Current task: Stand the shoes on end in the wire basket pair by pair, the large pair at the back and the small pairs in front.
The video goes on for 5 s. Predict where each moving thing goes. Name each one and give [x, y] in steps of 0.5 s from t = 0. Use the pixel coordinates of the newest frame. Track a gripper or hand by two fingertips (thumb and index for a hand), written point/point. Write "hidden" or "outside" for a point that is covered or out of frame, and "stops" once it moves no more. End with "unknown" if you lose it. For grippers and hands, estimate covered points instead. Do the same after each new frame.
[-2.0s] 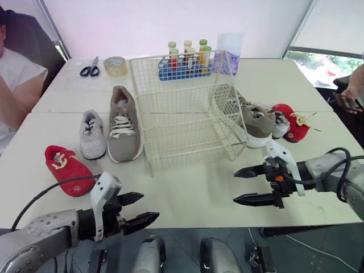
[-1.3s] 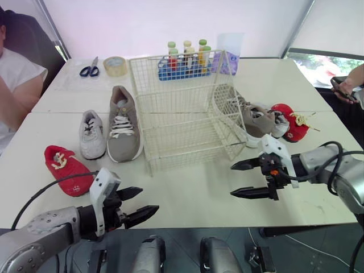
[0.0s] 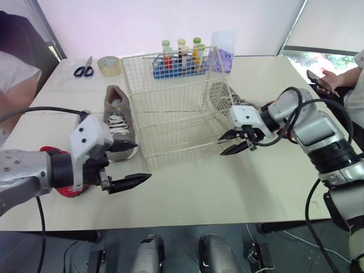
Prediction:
cream wire basket: [180, 107] [187, 102] [190, 101] [189, 102] [186, 103] [184, 104] [182, 105] [184, 102] stops
large grey sneaker: [239, 113] [244, 113] [246, 114] [245, 114] [241, 114] [238, 114] [237, 114] [254, 80] [272, 13] [218, 32] [164, 52]
small red shoe: [285, 119] [286, 120] [288, 121] [288, 121] [283, 120] [279, 120] [277, 120] [282, 117] stops
left gripper: [138, 145]/[152, 175] [136, 146]/[151, 172] [139, 146]/[152, 172] [140, 137]/[154, 155] [161, 145]/[177, 160] [166, 151]/[183, 167] [165, 156]/[183, 172] [146, 133]/[164, 146] [117, 61]/[122, 63] [107, 57]/[112, 59] [97, 53]/[102, 56]
right gripper: [218, 139]/[220, 154] [214, 141]/[210, 147] [214, 143]/[210, 148] [228, 109]/[224, 123] [271, 109]/[254, 119] [270, 113]/[254, 119] [256, 115]/[246, 118] [273, 89]/[267, 89] [301, 0]/[295, 0] [260, 22]/[255, 28] [219, 45]/[215, 57]
human hand on the left: [322, 71]/[316, 86] [334, 76]/[323, 86] [340, 83]/[330, 91] [335, 84]/[329, 92] [328, 84]/[321, 93] [324, 82]/[317, 93] [322, 80]/[315, 93] [325, 81]/[318, 93] [323, 78]/[315, 86] outside outside
human hand on the right: outside outside outside outside outside outside [343, 110]/[341, 117] [341, 124]/[345, 131] outside outside outside

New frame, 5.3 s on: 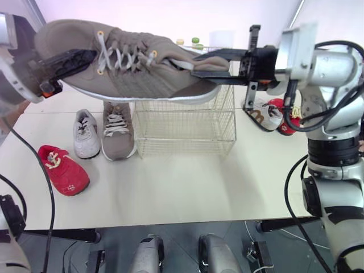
large grey sneaker: [132, 64] [114, 34] [134, 24] [157, 29] [171, 34] [190, 39] [209, 44] [213, 52] [212, 59] stops
left gripper: [91, 50]/[97, 53] [84, 25]/[88, 22] [103, 22]/[107, 17] [120, 33]/[124, 29] [121, 49]/[129, 47] [120, 69]/[134, 71] [119, 90]/[140, 96] [119, 98]/[142, 104] [111, 95]/[135, 101] [80, 101]/[108, 105] [67, 102]/[94, 105]
right gripper: [195, 58]/[191, 74] [206, 52]/[202, 57] [190, 32]/[185, 30] [178, 20]/[172, 17] [190, 22]/[182, 24] [207, 27]/[195, 37] [224, 32]/[208, 50] [233, 34]/[215, 57] [246, 29]/[230, 55] [247, 50]/[241, 78] [237, 76]/[237, 106]

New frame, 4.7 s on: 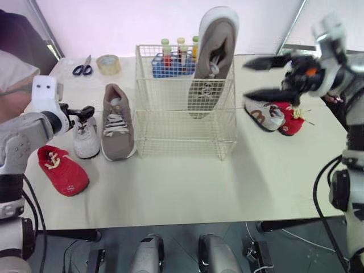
cream wire basket: [185, 101] [185, 101] [185, 101] [187, 101] [191, 101] [194, 101] [196, 101] [194, 101] [190, 101] [187, 101] [184, 102]
large grey sneaker: [213, 61] [212, 61] [212, 61] [214, 61] [220, 61] [223, 61] [225, 62] [222, 63] [218, 63] [213, 63] [209, 64]
large grey sneaker: [118, 123] [113, 115] [107, 106] [115, 84] [144, 41] [170, 27] [182, 38] [175, 59] [164, 60] [160, 62] [156, 63]
small white sneaker: [264, 114] [264, 114] [264, 114] [265, 114] [270, 116] [272, 117] [273, 117] [272, 117] [268, 116] [264, 115] [259, 114]
small white sneaker: [86, 135] [83, 134] [79, 133] [80, 132] [88, 129] [91, 129] [93, 128] [91, 129] [88, 131] [86, 132] [85, 134]
small red shoe: [286, 117] [285, 117] [285, 117] [286, 117] [291, 119] [294, 120] [296, 121] [293, 120] [289, 119] [284, 117] [280, 116]
left gripper: [64, 106]/[93, 109] [69, 99]/[95, 102] [74, 93]/[97, 95] [91, 70]/[111, 71] [125, 22]/[146, 22] [150, 3]/[167, 3] [150, 12]/[175, 15] [139, 27]/[172, 37] [131, 53]/[163, 66] [142, 99]/[170, 113] [154, 144]/[176, 160]
right gripper: [243, 65]/[243, 95] [233, 83]/[233, 114] [224, 100]/[224, 133] [228, 102]/[224, 134] [252, 80]/[241, 110] [261, 74]/[247, 103] [258, 74]/[243, 103] [250, 75]/[237, 103] [255, 86]/[241, 107] [269, 102]/[251, 115] [282, 119]/[261, 124]

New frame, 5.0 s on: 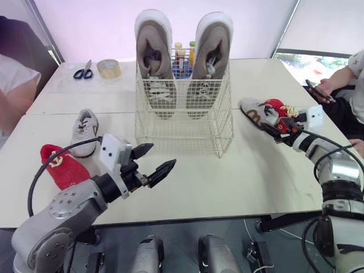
small white sneaker: [259, 114] [259, 113] [258, 112] [266, 98] hidden [187, 6] [146, 41] [132, 52] [130, 34] [154, 36] [171, 41]
left gripper: [154, 144]/[176, 160] [151, 141]/[174, 156] [148, 137]/[171, 152] [140, 126]/[162, 139] [116, 67]/[126, 69] [84, 14]/[91, 15] [105, 26]/[111, 27] [110, 35]/[117, 34] [104, 23]/[108, 19] [131, 28]/[135, 24] [138, 52]/[147, 51]
right gripper: [282, 119]/[261, 124] [277, 118]/[261, 123] [271, 118]/[260, 122] [274, 109]/[266, 113] outside [215, 3]/[209, 10] [196, 40]/[188, 59] [190, 41]/[184, 53] [194, 9]/[188, 7] [184, 2]/[178, 2] [195, 12]/[188, 13]

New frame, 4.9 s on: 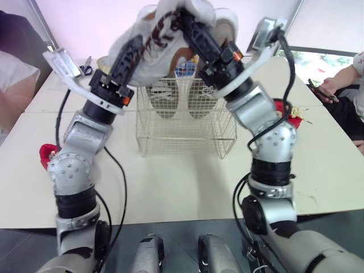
small white sneaker: [160, 41] [206, 48] [218, 77] [213, 100] [209, 104] [212, 105] [210, 105] [209, 105] [212, 105] stops
small white sneaker: [84, 133] [82, 134] [83, 134] [82, 134] [80, 135] [84, 133] [81, 133] [71, 111] [51, 44] [109, 45] [148, 58]
left gripper: [135, 39]/[140, 36] [148, 99]/[165, 103] [143, 120]/[161, 128] [132, 119]/[152, 127] [90, 106]/[117, 113] [34, 111]/[64, 113] [57, 124]/[79, 128] [52, 107]/[66, 109] [25, 41]/[39, 44] [86, 48]/[97, 47] [131, 65]/[139, 62]
right gripper: [187, 11]/[180, 10] [222, 21]/[213, 30] [228, 53]/[221, 70] [222, 66]/[215, 88] [232, 43]/[232, 72] [197, 104]/[207, 139] [194, 113]/[201, 148] [202, 102]/[205, 134] [223, 75]/[219, 101] [231, 86]/[228, 110] [237, 93]/[234, 115]

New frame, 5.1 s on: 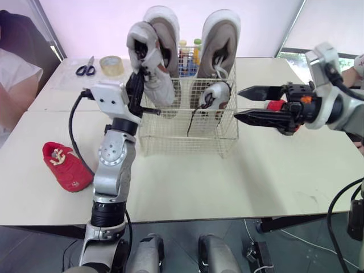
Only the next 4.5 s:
large grey sneaker: [162, 61] [166, 61] [167, 61] [165, 61] [164, 61] [162, 61] [162, 61] [156, 61] stops
small white sneaker: [151, 64] [158, 71] [166, 73] [167, 85] [168, 98] [167, 100] [167, 100] [162, 101] stops
small red shoe: [284, 117] [288, 118] [288, 118] [287, 118] [287, 118] [286, 118] [286, 118] [280, 115] [280, 115] [292, 81]
left gripper: [134, 72]/[142, 68] [142, 80]/[148, 77] [150, 81]/[156, 80] [132, 85]/[150, 91] [115, 90]/[144, 102] [124, 118]/[150, 130] [150, 139]/[172, 154] [149, 138]/[172, 153] [148, 136]/[173, 152] [129, 120]/[154, 133]
right gripper: [238, 93]/[234, 115] [233, 89]/[228, 110] [233, 86]/[227, 107] [236, 88]/[228, 107] [239, 90]/[230, 106] [270, 84]/[253, 95] [304, 95]/[280, 103] [303, 121]/[280, 121] [292, 119]/[274, 122] [302, 90]/[291, 94]
human hand on the left: outside outside outside outside [328, 82]/[323, 92] outside [328, 82]/[316, 91] [321, 80]/[311, 90] [322, 79]/[311, 88] outside

